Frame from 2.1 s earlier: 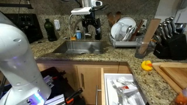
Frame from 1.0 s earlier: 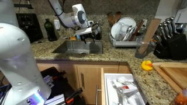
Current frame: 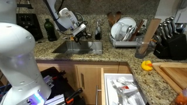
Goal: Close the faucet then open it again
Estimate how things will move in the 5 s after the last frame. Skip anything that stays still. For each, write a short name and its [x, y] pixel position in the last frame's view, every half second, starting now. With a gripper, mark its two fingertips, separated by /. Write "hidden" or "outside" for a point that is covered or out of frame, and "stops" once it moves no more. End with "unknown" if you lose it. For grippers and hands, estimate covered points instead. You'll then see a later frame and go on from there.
gripper: [87, 39]/[81, 44] [95, 35]/[90, 41] [91, 32]/[87, 38] [92, 30]/[89, 37] [93, 33]/[92, 39] [90, 33]/[90, 39] [93, 26]/[93, 32] [92, 24]/[93, 30] [94, 27]/[93, 33] [94, 30]/[93, 36] [91, 32]/[92, 38]

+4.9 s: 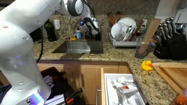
gripper: [92, 32]/[92, 38] [86, 21]/[87, 27] [90, 22]/[91, 28] [92, 23]/[92, 29] [93, 25]/[94, 31] [91, 24]/[91, 30] [91, 24]/[91, 31] [91, 22]/[90, 28] [87, 20]/[85, 26] [88, 21]/[86, 27] [89, 23]/[88, 30]

